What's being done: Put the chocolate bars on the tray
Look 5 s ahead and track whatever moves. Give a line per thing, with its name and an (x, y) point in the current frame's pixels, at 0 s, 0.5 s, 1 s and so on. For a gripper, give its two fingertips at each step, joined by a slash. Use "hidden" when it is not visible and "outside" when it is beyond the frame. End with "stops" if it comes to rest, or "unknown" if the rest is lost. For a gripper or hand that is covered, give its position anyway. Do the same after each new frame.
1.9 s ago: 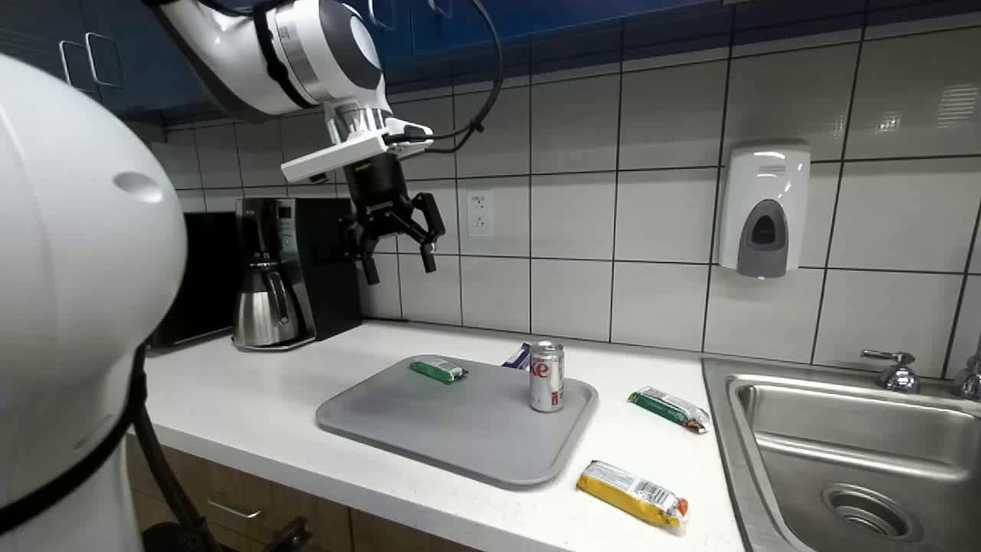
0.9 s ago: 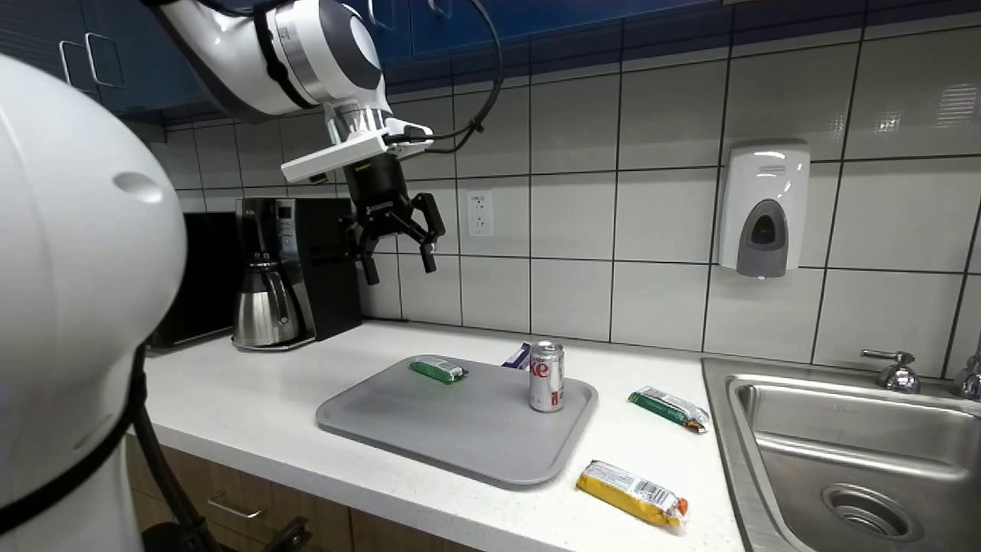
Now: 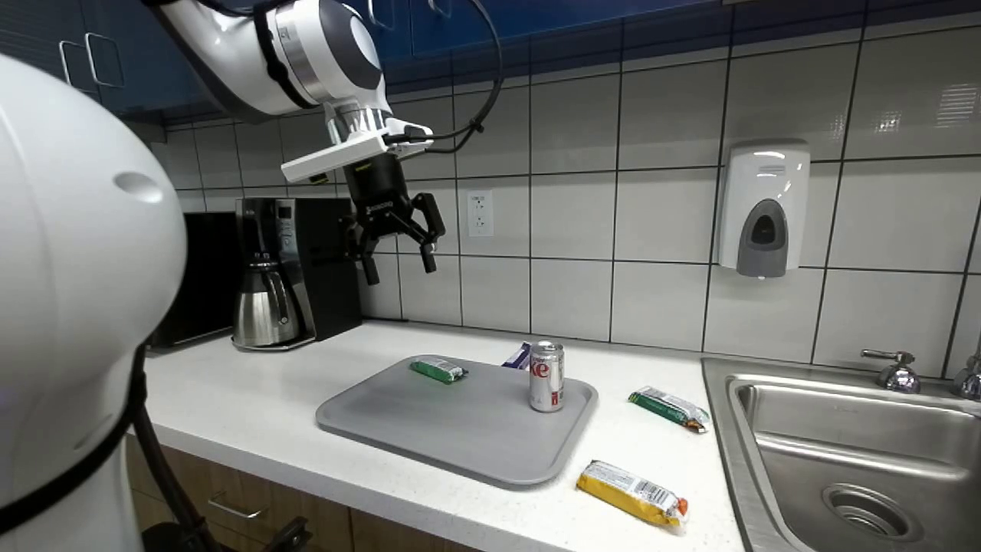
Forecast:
gripper: (431, 271)/(377, 283) (434, 285)/(381, 295) (443, 314)/(393, 319) (472, 332)/(425, 333) (500, 331)/(457, 331) (516, 330)/(476, 328) (528, 335)/(492, 331) (540, 351)/(504, 346) (543, 357)/(508, 352) (543, 360)/(509, 355) (535, 361)/(519, 358)

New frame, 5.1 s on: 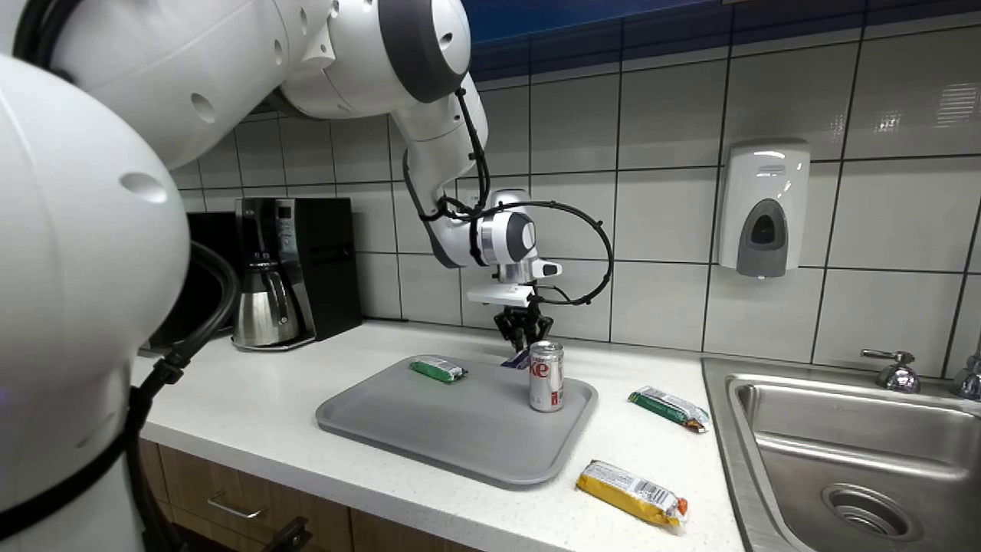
purple chocolate bar: (521, 357) (520, 352) (511, 341) (490, 332) (460, 332) (419, 345) (401, 368) (394, 381) (396, 388) (398, 397) (398, 397)
gripper: (532, 360)/(521, 359) (532, 357)/(522, 356) (529, 335)/(519, 334) (511, 324)/(500, 324) (469, 329)/(457, 329) (430, 345)/(417, 345) (413, 366)/(400, 366) (407, 378)/(394, 379) (412, 383)/(392, 385) (427, 372)/(383, 376) (448, 350)/(402, 355)

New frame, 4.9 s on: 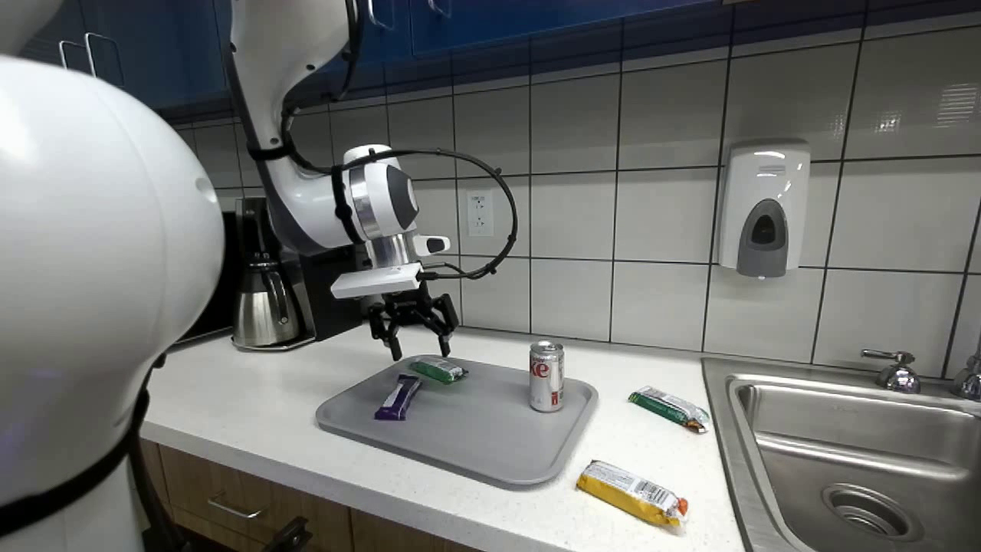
gripper: (445, 354)/(399, 359) (472, 328)/(427, 333) (503, 316)/(459, 317) (539, 317)/(497, 314) (576, 322)/(537, 315) (604, 332)/(570, 320) (613, 342)/(581, 328) (613, 341)/(581, 327) (613, 341)/(581, 327) (612, 343)/(581, 329) (630, 355)/(608, 335)

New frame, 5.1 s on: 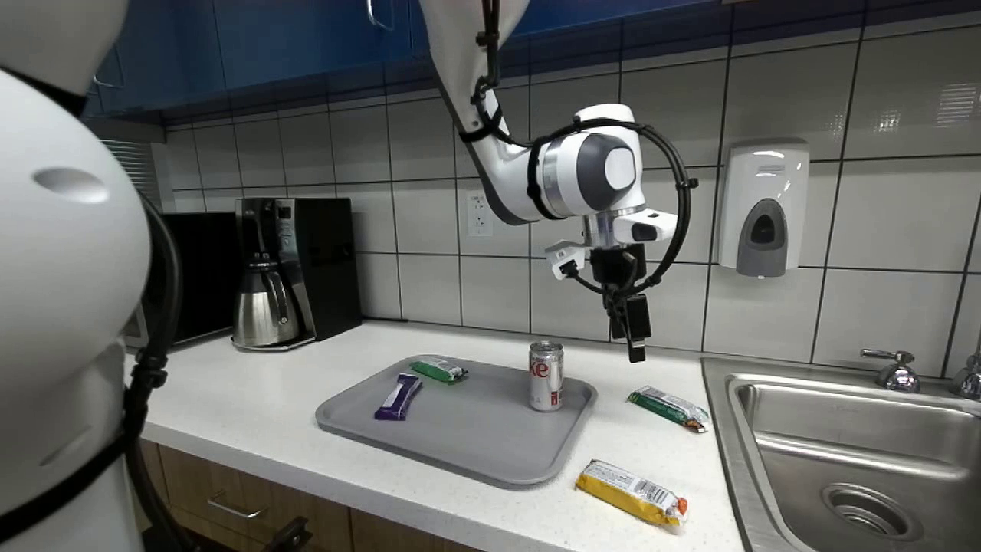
dark green snack bar: (668, 408) (668, 408) (668, 408) (668, 408) (668, 408) (668, 408) (669, 407) (672, 397) (670, 373) (652, 349) (615, 334)
gripper: (639, 361)/(619, 340) (657, 379)/(647, 355) (652, 387)/(654, 365) (658, 405)/(669, 384) (661, 416)/(676, 396) (661, 416)/(676, 396) (666, 414)/(674, 403) (668, 407)/(675, 398) (670, 382)/(674, 372) (655, 356)/(656, 347) (619, 341)/(617, 334)

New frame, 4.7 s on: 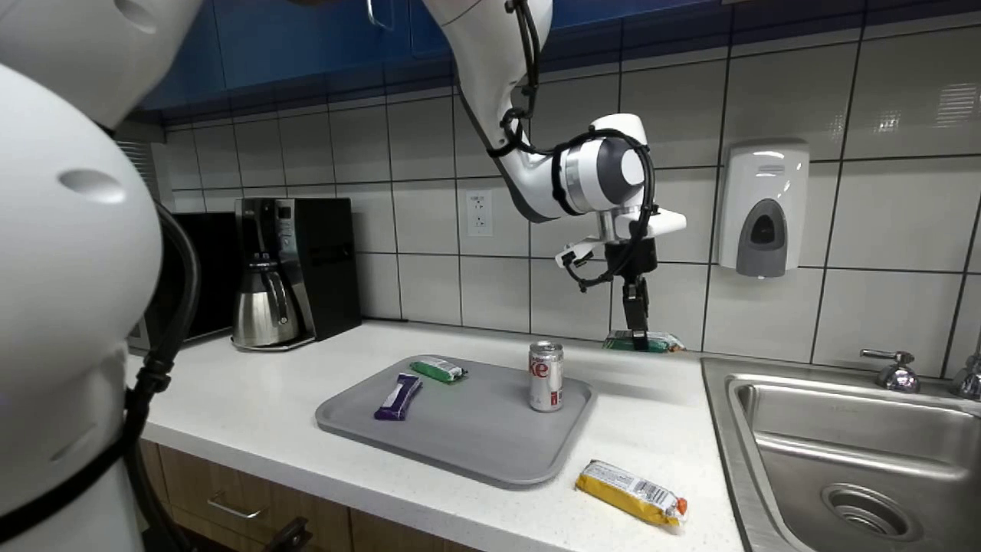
dark green snack bar: (644, 342) (601, 329) (563, 324) (532, 331) (513, 346) (502, 363) (493, 383) (489, 393) stops
gripper: (644, 350)/(644, 342) (604, 336)/(603, 329) (565, 328)/(563, 321) (534, 336)/(531, 330) (514, 352)/(510, 344) (505, 368)/(498, 361) (494, 387)/(486, 378) (493, 395)/(483, 385) (502, 380)/(484, 364) (513, 345)/(493, 330) (537, 333)/(518, 320)

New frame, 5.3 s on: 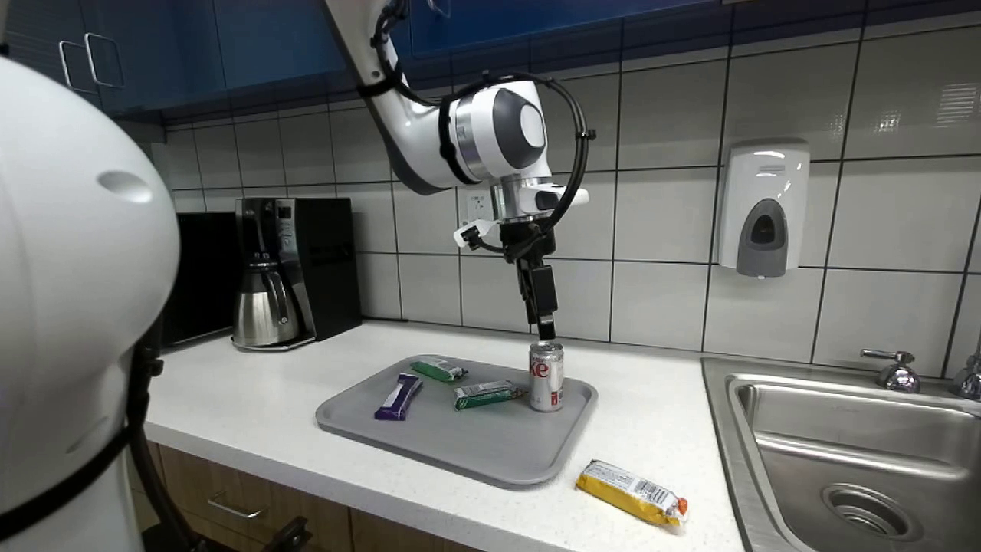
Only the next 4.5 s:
gripper: (550, 339)/(534, 324) (582, 358)/(571, 339) (604, 384)/(603, 361) (586, 415)/(599, 388) (606, 437)/(621, 405) (621, 471)/(637, 435) (629, 502)/(643, 461) (625, 506)/(637, 465) (624, 505)/(633, 471) (626, 500)/(631, 481)

